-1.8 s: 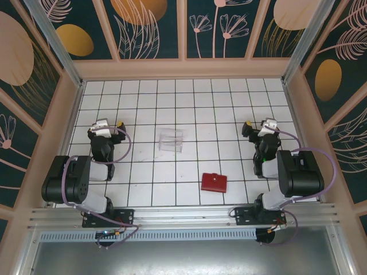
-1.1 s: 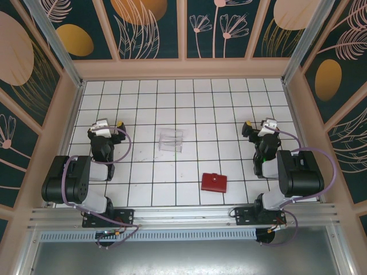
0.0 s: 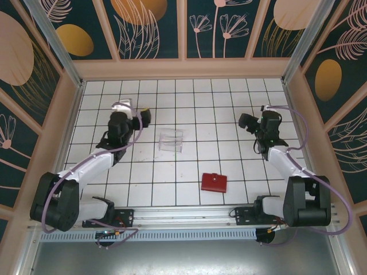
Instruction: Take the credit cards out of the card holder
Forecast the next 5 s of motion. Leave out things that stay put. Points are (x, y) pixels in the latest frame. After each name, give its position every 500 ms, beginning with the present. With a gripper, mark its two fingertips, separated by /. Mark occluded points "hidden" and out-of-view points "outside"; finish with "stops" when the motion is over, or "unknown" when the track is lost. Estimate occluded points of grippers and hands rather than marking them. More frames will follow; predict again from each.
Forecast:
red card holder: (214, 183) (214, 183) (212, 183) (210, 182) (208, 182) (205, 182) (202, 182) (200, 181) (197, 179) stops
robot's left gripper: (126, 110)/(146, 109) (173, 131)/(191, 135) (187, 157)/(200, 160) (183, 158)/(197, 161) (172, 156)/(187, 157) (183, 162)/(196, 166) (189, 170)/(200, 175) (192, 172)/(203, 177) (187, 175)/(197, 178) stops
robot's right gripper: (244, 117)/(262, 122) (219, 144)/(234, 149) (213, 174)/(226, 178) (213, 176)/(221, 179) (198, 163)/(205, 166) (205, 161)/(212, 163) (209, 177)/(216, 180) (205, 181)/(212, 184) (201, 177)/(208, 180) (198, 170)/(205, 172) (197, 178)/(203, 180)

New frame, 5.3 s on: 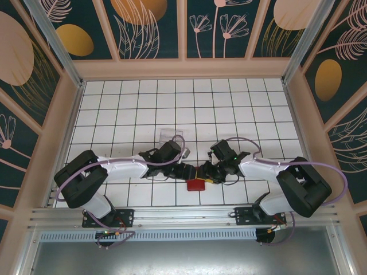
red card holder: (196, 179) (196, 179) (195, 179) (194, 178) (193, 178) (191, 178) (189, 178) (188, 170) (189, 158) (190, 147) (190, 147)
robot's left gripper: (187, 174)/(196, 175) (180, 170)/(190, 170) (183, 175)/(191, 175) (186, 175)/(193, 175) (185, 175)/(191, 174) (183, 177)/(188, 175) (183, 176)/(187, 175) (182, 175)/(186, 173) (185, 146)/(190, 148) (175, 140)/(179, 150) (180, 145)/(181, 155)
robot's right gripper: (196, 178)/(203, 180) (196, 178)/(203, 180) (196, 178)/(202, 179) (194, 177)/(200, 179) (192, 176)/(199, 178) (189, 172)/(195, 173) (187, 178)/(191, 179) (187, 177)/(190, 178) (190, 156)/(192, 156) (191, 149)/(192, 148) (192, 148)/(193, 147)

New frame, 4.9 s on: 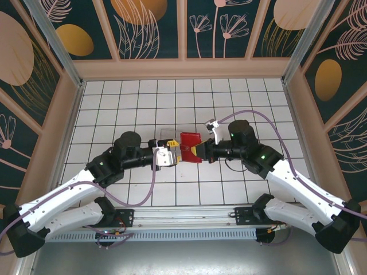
robot's left gripper: (178, 145)/(180, 156) (184, 143)/(185, 151) (185, 140)/(186, 148) (184, 141)/(184, 148) (184, 142)/(184, 147) (183, 142)/(183, 145) (177, 141)/(177, 144) (177, 138)/(178, 148) (182, 140)/(183, 150) (184, 142)/(184, 152) (185, 142)/(185, 152)

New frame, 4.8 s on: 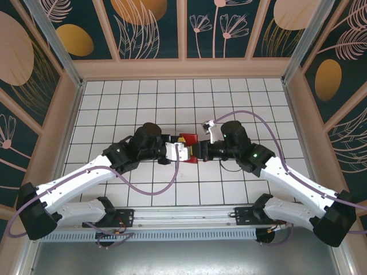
red card holder: (189, 148) (189, 147) (189, 148) (188, 147) (188, 148) (190, 150) (192, 152) (194, 153) (197, 158) (198, 162) (198, 166)
robot's left gripper: (185, 143)/(185, 152) (185, 144)/(185, 151) (184, 146)/(184, 148) (181, 147)/(182, 147) (174, 146)/(175, 147) (164, 131)/(176, 144) (167, 137)/(178, 144) (177, 145)/(182, 153) (178, 147)/(181, 157) (182, 155)/(181, 166) (187, 155)/(184, 166)
robot's right gripper: (189, 149)/(190, 148) (189, 148)/(191, 147) (189, 148)/(190, 148) (188, 148)/(189, 148) (189, 148)/(190, 148) (191, 148)/(192, 148) (193, 153)/(195, 152) (195, 154)/(196, 153) (200, 161)/(200, 159) (203, 165)/(202, 163) (202, 168)/(201, 166)

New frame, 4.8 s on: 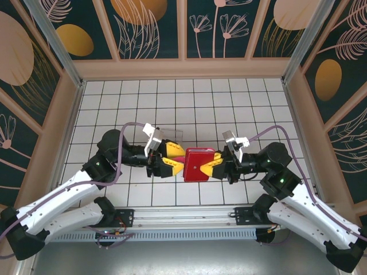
red card holder: (198, 165) (198, 167) (198, 169) (196, 169) (195, 160) (192, 162) (188, 173) (186, 176) (186, 175) stops
robot's left gripper: (184, 154)/(182, 166) (187, 158)/(185, 166) (186, 160)/(185, 165) (188, 162)/(186, 167) (189, 156)/(189, 157) (184, 157)/(184, 158) (179, 175)/(180, 175) (179, 179)/(180, 179) (178, 177)/(178, 177) (175, 174)/(178, 174) (167, 159)/(174, 159)
robot's right gripper: (202, 167)/(201, 165) (202, 169)/(201, 167) (202, 172)/(201, 170) (200, 171)/(199, 169) (198, 163)/(200, 153) (199, 159)/(208, 153) (201, 163)/(211, 162) (198, 170)/(208, 170) (186, 162)/(199, 162) (194, 170)/(196, 170) (194, 170)/(195, 170)

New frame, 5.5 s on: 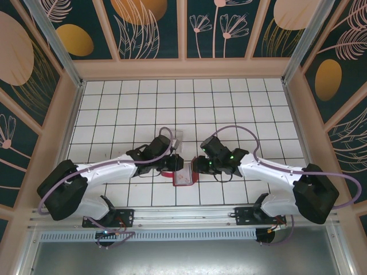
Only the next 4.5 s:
robot's left gripper: (182, 164)/(184, 164) (180, 169)/(182, 169) (179, 170)/(180, 170) (179, 170)/(180, 170) (177, 169)/(179, 169) (181, 165)/(182, 164) (170, 158)/(173, 158) (153, 141)/(161, 138) (161, 141)/(170, 138) (164, 136)/(171, 134)
robot's right gripper: (194, 168)/(200, 168) (202, 173)/(210, 173) (207, 176)/(214, 177) (204, 169)/(212, 170) (193, 161)/(198, 162) (195, 174)/(198, 175) (193, 176)/(196, 176) (191, 171)/(194, 172) stops

